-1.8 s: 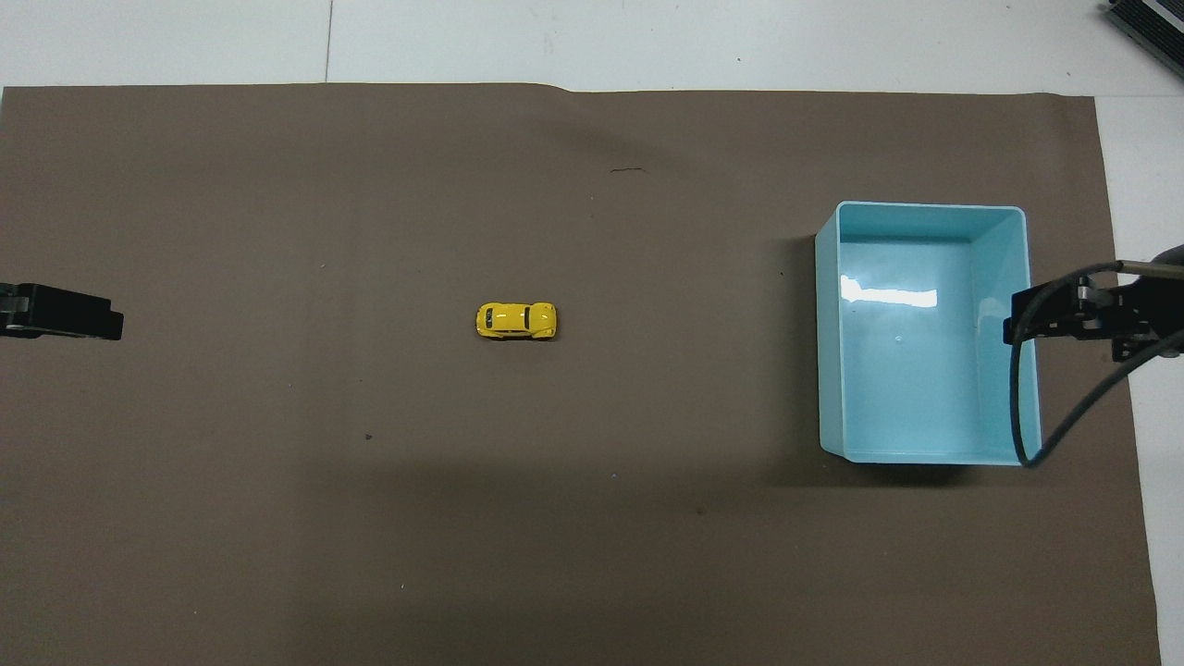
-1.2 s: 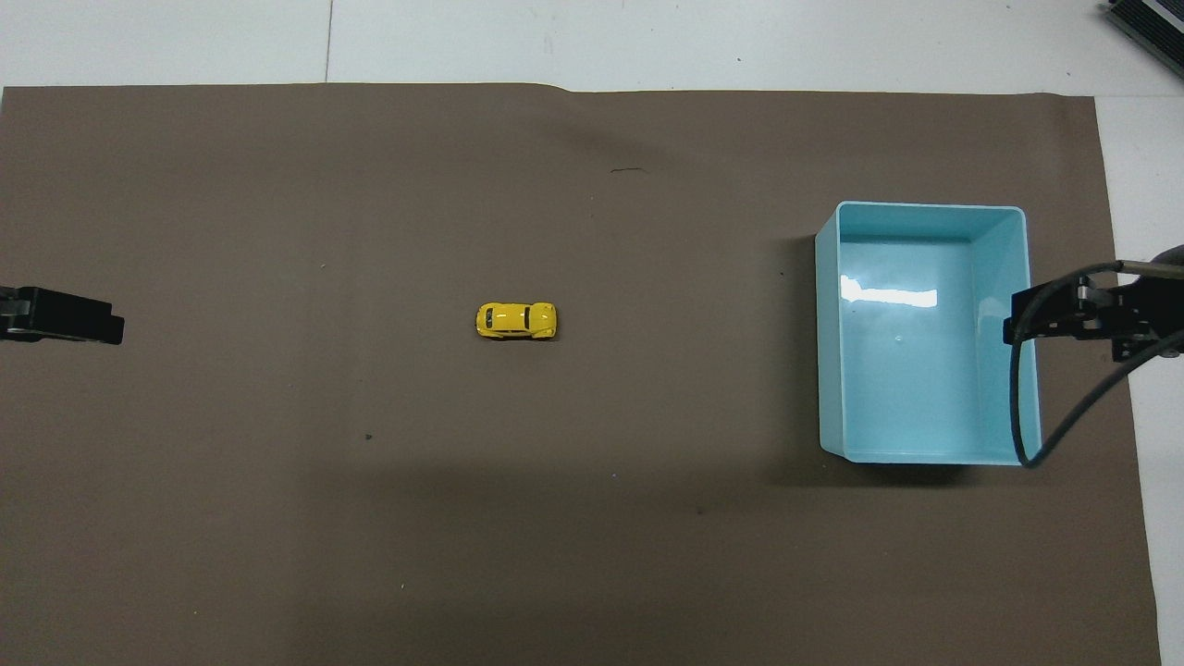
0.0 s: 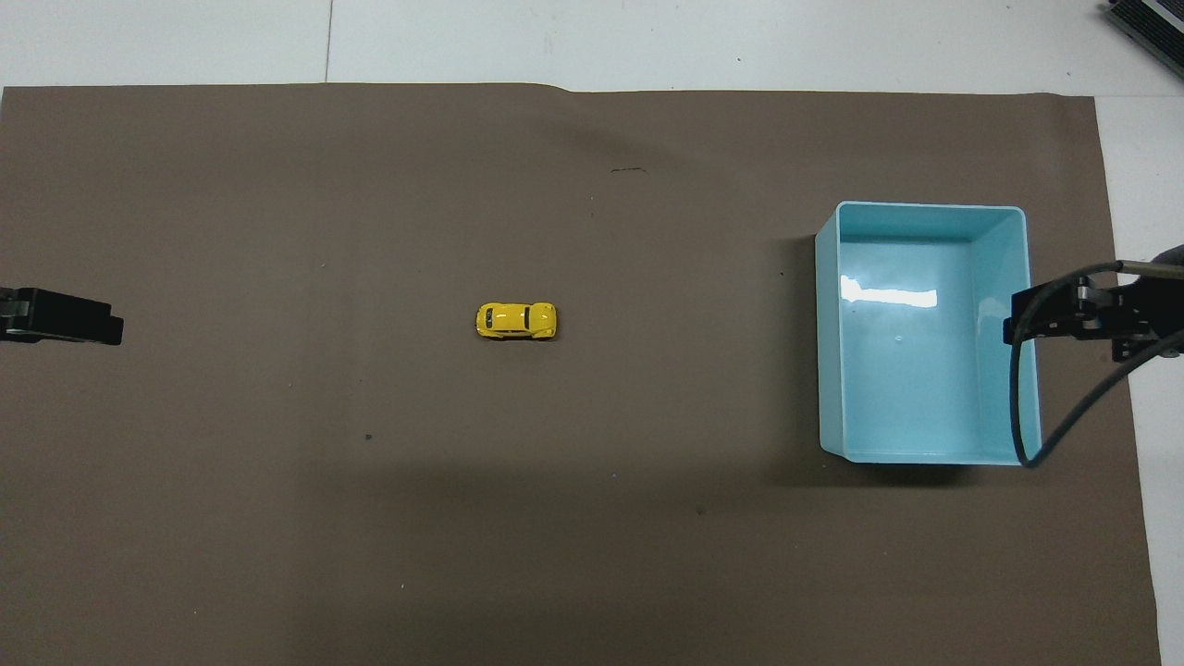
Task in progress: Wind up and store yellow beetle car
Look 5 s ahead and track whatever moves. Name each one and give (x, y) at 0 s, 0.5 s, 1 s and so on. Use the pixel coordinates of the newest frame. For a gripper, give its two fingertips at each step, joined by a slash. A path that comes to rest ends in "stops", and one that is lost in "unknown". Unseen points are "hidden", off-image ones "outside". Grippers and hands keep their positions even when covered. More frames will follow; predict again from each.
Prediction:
robot's left gripper: (107, 330)/outside (107, 330)/outside (108, 331)/outside (113, 330)/(2, 336) (130, 326)/(22, 354) (221, 309)/(138, 371) (286, 291)/(230, 366) (363, 262)/(345, 344) (455, 257)/(455, 328) (492, 281)/(493, 346) (503, 279)/(505, 339)

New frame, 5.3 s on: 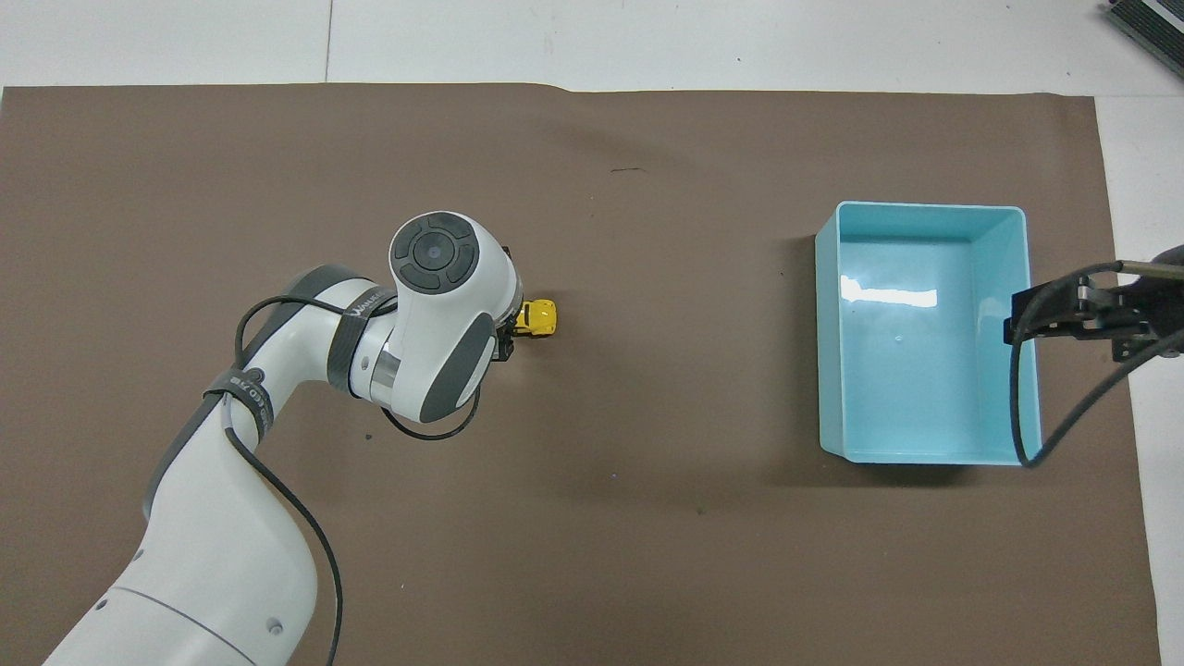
yellow beetle toy car: (516, 318) (513, 318) (482, 313) (455, 309) (431, 304) (493, 302) (639, 296) (764, 290) stops
robot's left gripper: (506, 296)/(506, 329) (505, 299)/(504, 326) (476, 295)/(476, 321) (442, 290)/(442, 316) (410, 285)/(411, 312) (391, 244)/(393, 310) (370, 222)/(374, 291) (368, 206)/(372, 277) (312, 163)/(324, 242) (245, 147)/(251, 235) (231, 157)/(200, 242)

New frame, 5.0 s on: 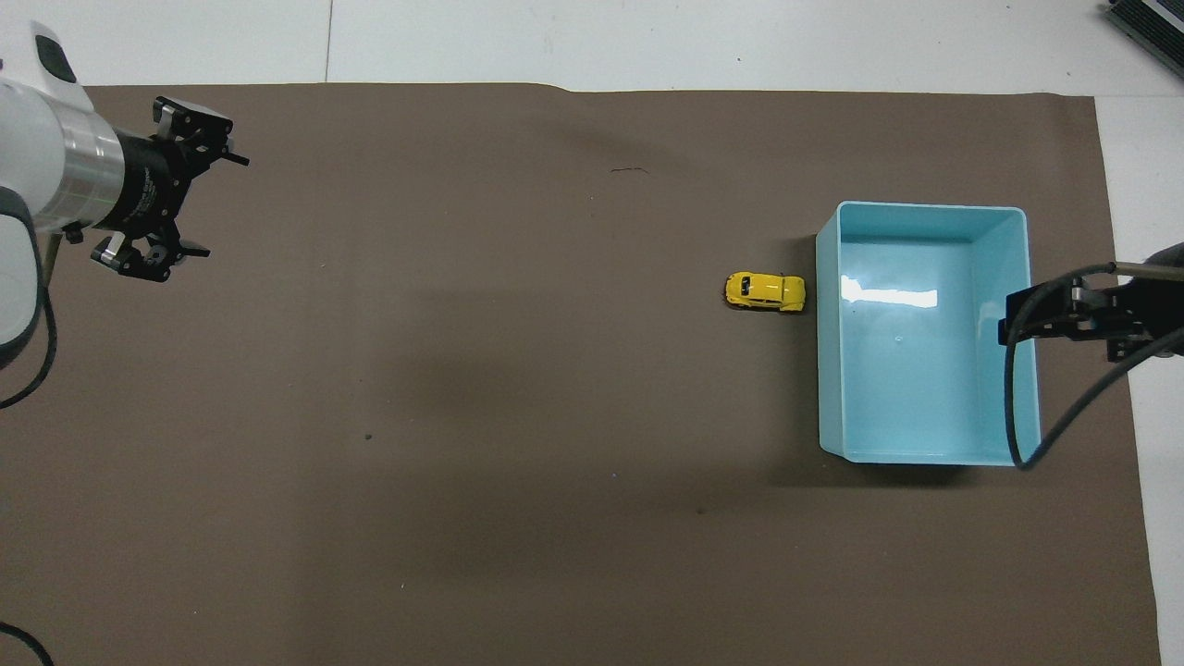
robot's left gripper: (233, 161)/(197, 244) (230, 182)/(157, 238) (186, 236)/(93, 252) (95, 288)/outside (101, 308)/outside (114, 300)/(4, 292) (155, 304)/(45, 299) (152, 305)/(42, 298) (148, 306)/(39, 297) stops
robot's right gripper: (1109, 349)/(1007, 333) (1099, 348)/(996, 333) (1033, 352)/(934, 324) (985, 356)/(897, 306) (933, 352)/(862, 287) (873, 342)/(831, 265) (824, 327)/(805, 251) (822, 317)/(816, 240) (797, 317)/(796, 246) (775, 319)/(776, 254) (767, 325)/(767, 263)

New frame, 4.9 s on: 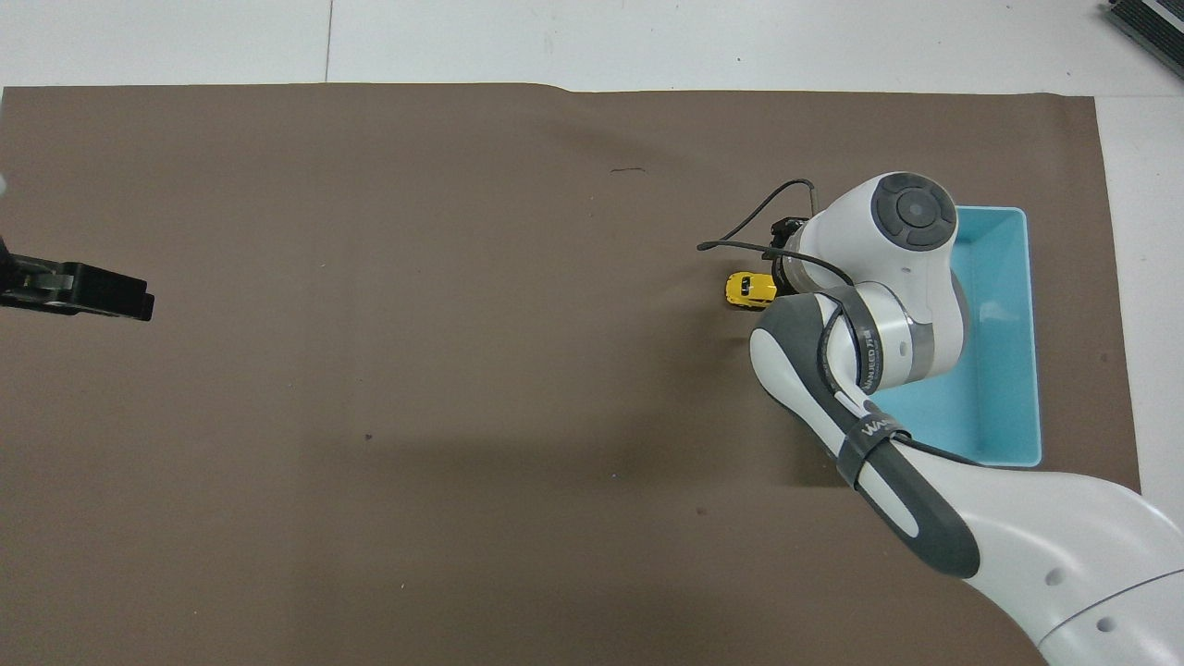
yellow beetle toy car: (764, 290) (764, 292) (765, 296) (759, 290) (759, 285) (772, 291) (808, 294) (863, 295) (931, 307) (968, 330) (951, 342)
robot's left gripper: (139, 305)/(29, 297) (121, 303)/(11, 298) (112, 303)/(2, 298) stops
robot's right gripper: (768, 323)/(768, 260) (766, 330)/(764, 268) (762, 316)/(760, 285) (754, 303)/(752, 272) (750, 300)/(745, 267) (774, 309)/(762, 274) (813, 308)/(793, 276) (874, 305)/(846, 279) (937, 314)/(904, 295) (981, 336)/(946, 326) (966, 349)/(932, 343)

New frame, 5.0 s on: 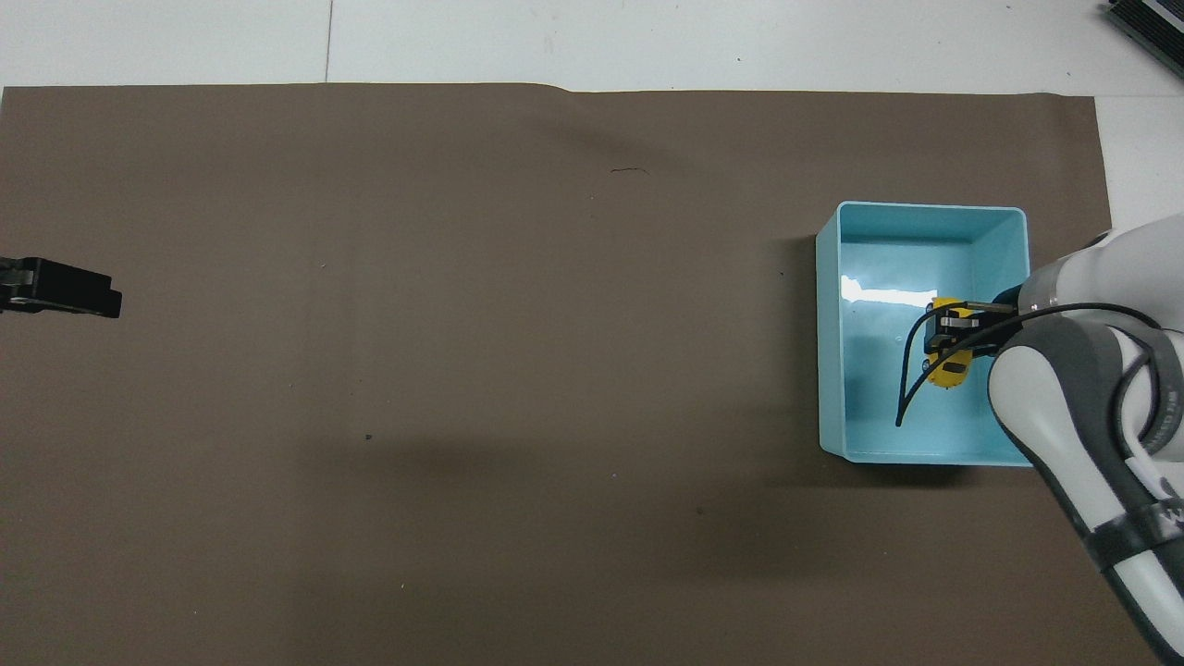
yellow beetle toy car: (949, 342) (927, 350) (910, 354) (902, 355) (892, 355) stops
robot's right gripper: (963, 350)/(929, 345) (938, 359)/(906, 357) (919, 362)/(889, 360) (913, 361)/(883, 359) (938, 352)/(875, 349) (974, 327)/(904, 326) (1016, 316)/(938, 313) (1056, 327)/(969, 321) (1080, 352)/(987, 348) (1096, 354)/(996, 352) (1106, 354)/(1004, 354)

